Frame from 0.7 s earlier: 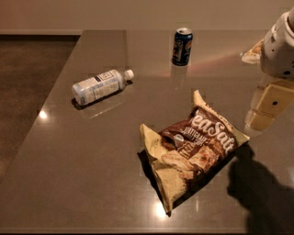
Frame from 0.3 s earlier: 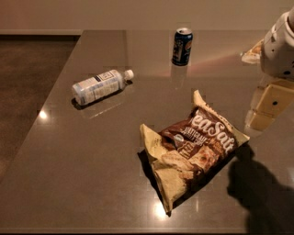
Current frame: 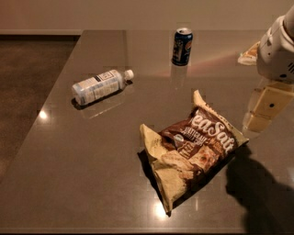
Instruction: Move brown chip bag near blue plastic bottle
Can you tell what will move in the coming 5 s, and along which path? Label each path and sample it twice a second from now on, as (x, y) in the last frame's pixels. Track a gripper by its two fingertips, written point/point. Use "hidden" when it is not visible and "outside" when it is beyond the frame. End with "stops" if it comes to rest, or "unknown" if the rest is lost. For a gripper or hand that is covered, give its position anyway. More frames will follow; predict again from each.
brown chip bag: (189, 149) (189, 149) (189, 149) (189, 149) (189, 149) (188, 154) (186, 146) (180, 131) (170, 115) (158, 99) (147, 87)
robot gripper: (239, 61)/(248, 135) (229, 69)/(240, 139) (219, 76)/(232, 141) (210, 81)/(223, 141) (201, 86)/(214, 142) (195, 107)/(202, 135) (191, 113)/(194, 122) (185, 99)/(188, 106) (176, 84)/(179, 89) (164, 70)/(167, 75) (152, 59)/(154, 64)

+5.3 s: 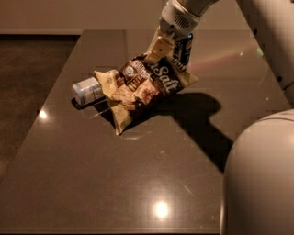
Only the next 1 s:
brown chip bag: (141, 84) (140, 87) (143, 95)
robot gripper: (146, 56)/(148, 61) (145, 56)/(146, 64) (145, 53)/(143, 68)

